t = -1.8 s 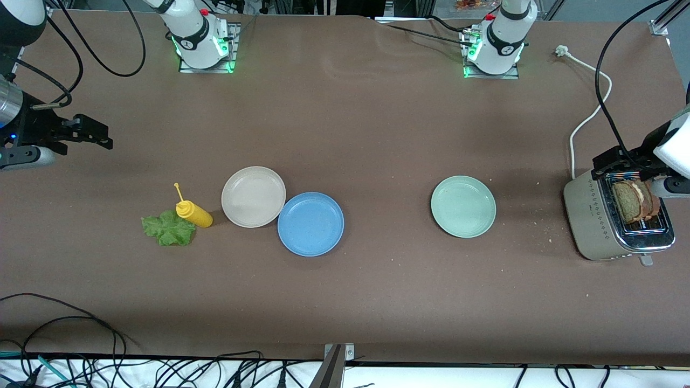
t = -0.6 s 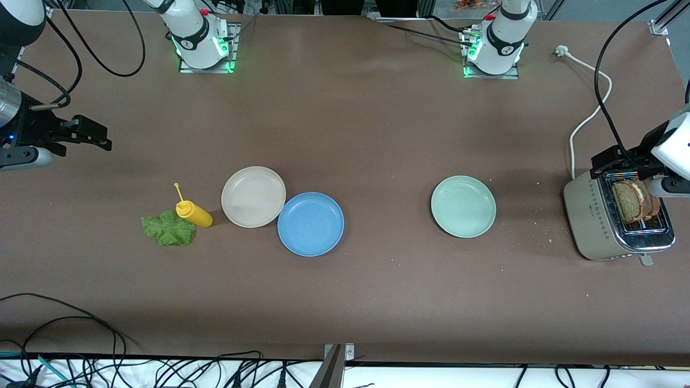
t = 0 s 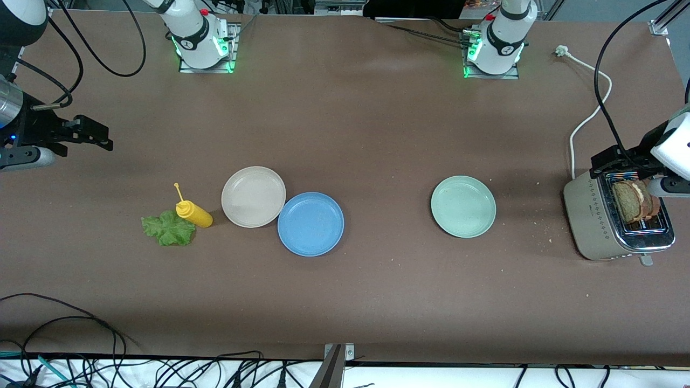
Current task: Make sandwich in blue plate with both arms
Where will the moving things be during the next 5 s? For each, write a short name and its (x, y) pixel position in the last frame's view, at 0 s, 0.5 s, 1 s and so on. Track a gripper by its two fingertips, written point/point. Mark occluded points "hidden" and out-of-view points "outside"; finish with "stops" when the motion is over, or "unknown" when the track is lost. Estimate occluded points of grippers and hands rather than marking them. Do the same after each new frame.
robot's left gripper: (592, 173)/(637, 175) (591, 173)/(636, 174) (592, 172)/(636, 175) (609, 171)/(654, 175) (623, 178)/(667, 182) (582, 179)/(625, 182) (584, 178)/(627, 180) (584, 178)/(626, 180) (598, 179)/(640, 180) (616, 205)/(656, 204) (625, 211)/(662, 209)

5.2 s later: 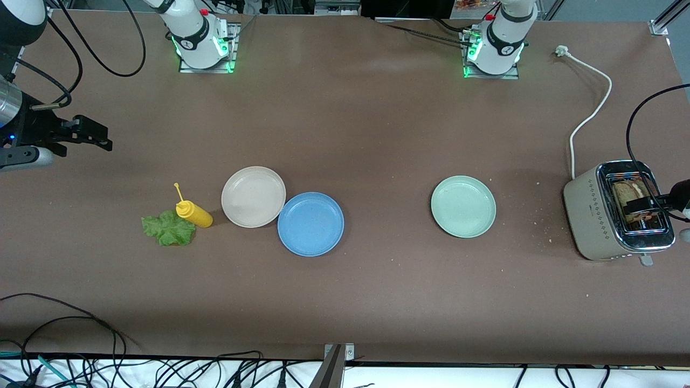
bread slice: (623, 203) (623, 203) (623, 203) (623, 203) (624, 201) (628, 188) (590, 177) (515, 179) (441, 180) (384, 190) (350, 200)
robot's left gripper: (627, 210)/(664, 207) (619, 210)/(655, 208) (615, 206)/(650, 204) (614, 204)/(635, 203) (625, 203)/(630, 202) (651, 182)/(655, 182) (599, 172)/(603, 172) (511, 162)/(514, 162) (442, 174)/(445, 173) (386, 186)/(389, 185) (354, 196)/(356, 194)

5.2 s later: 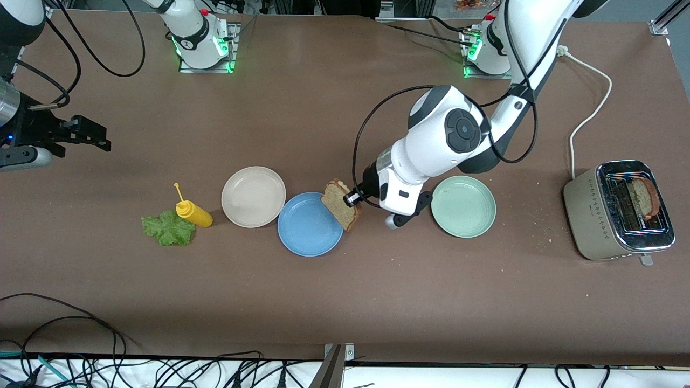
bread slice: (340, 204) (321, 208) (313, 213) (311, 219) (305, 220) (300, 221) (302, 223) (307, 224) (313, 224) stops
robot's left gripper: (345, 200)/(348, 198) (326, 201)/(328, 200) (318, 205)/(320, 204) (315, 210)/(317, 209) (308, 211)/(310, 210) (303, 213)/(306, 212) (302, 214)/(307, 212) (309, 220)/(330, 208) (332, 217)/(356, 203) (389, 214)/(419, 200) (475, 195)/(513, 188)
robot's right gripper: (65, 153)/(107, 147) (65, 153)/(107, 147) (65, 153)/(107, 147) (65, 153)/(107, 147) (65, 153)/(107, 147) (65, 153)/(107, 148) (65, 153)/(107, 148) (65, 153)/(107, 148) (65, 153)/(107, 148) (61, 153)/(103, 148) (51, 156)/(92, 152)

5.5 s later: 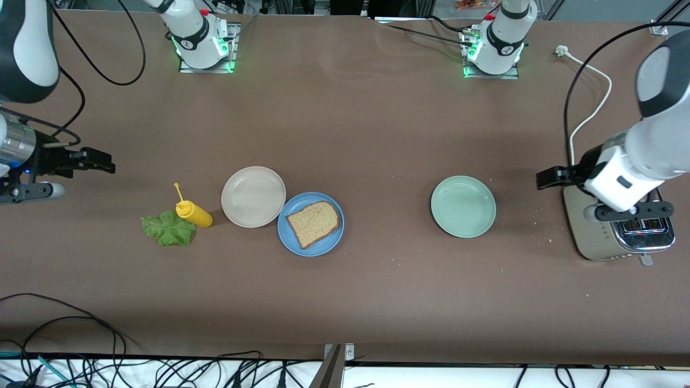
green lettuce leaf: (168, 228) (168, 228) (168, 228) (168, 228) (168, 228) (169, 230) (167, 224) (157, 205) (147, 185) (203, 190) (263, 200)
robot's left gripper: (537, 184)/(577, 182) (577, 180)/(618, 180) stops
robot's right gripper: (73, 173)/(111, 169) (89, 182)/(126, 178) (110, 204)/(144, 201) (129, 224)/(160, 219) (144, 233)/(173, 229) (150, 237)/(174, 231) (151, 234)/(156, 233) (135, 213)/(137, 212) (135, 191)/(137, 190) (192, 191)/(194, 190) (252, 202)/(254, 202)

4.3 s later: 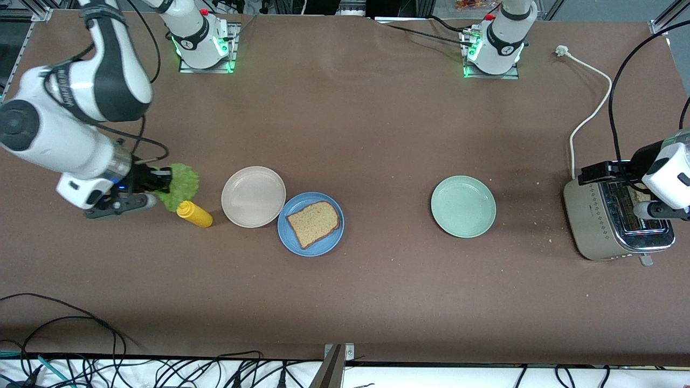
green lettuce leaf: (176, 186) (236, 195) (296, 206) (310, 217) (317, 220) stops
robot's left gripper: (581, 179)/(622, 180) (581, 179)/(622, 180) (580, 181)/(621, 181) (592, 190)/(635, 190) (597, 192)/(640, 192) (602, 192)/(646, 191) (618, 193)/(661, 190) (655, 205)/outside (649, 216)/(689, 214) (636, 206)/(671, 205) (651, 200)/(659, 200)
robot's right gripper: (164, 190)/(166, 190) (225, 196)/(227, 196) (283, 206)/(285, 206) (296, 215)/(298, 215) (305, 217)/(307, 217) (294, 219)/(313, 223) (265, 228)/(295, 230) (216, 223)/(249, 214) (171, 212)/(201, 193) (143, 209)/(165, 181) (143, 212)/(153, 180)

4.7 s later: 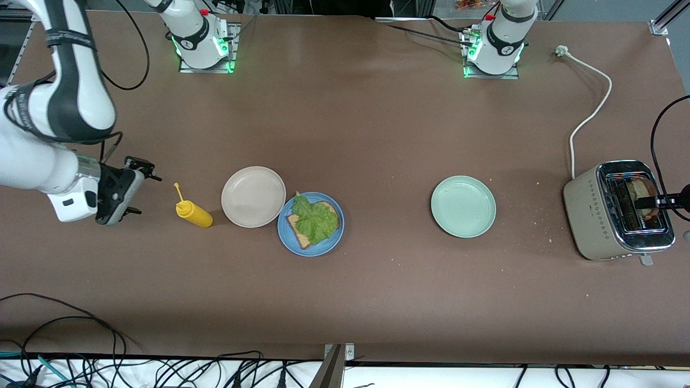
bread slice: (638, 200) (642, 199) (645, 195) (640, 168) (636, 166) (637, 162) (634, 162) stops
yellow mustard bottle: (193, 212) (193, 212) (193, 212) (193, 212) (193, 212) (193, 213) (196, 217) (193, 218) (204, 217) (231, 214) (257, 207)
robot's left gripper: (638, 204)/(666, 203) (653, 200)/(657, 200) (662, 195)/(666, 195) (663, 162)/(666, 163) (666, 159)/(669, 159) (662, 154)/(665, 154) (660, 154)/(664, 154) (659, 154)/(663, 154) stops
robot's right gripper: (139, 210)/(157, 180) (147, 213)/(154, 182) (162, 216)/(165, 187) (184, 221)/(185, 193) (200, 227)/(202, 199) (205, 226)/(207, 208) (205, 233)/(207, 220) (193, 231)/(195, 220) (194, 226)/(196, 215) (207, 220)/(211, 209) (225, 212)/(228, 202)

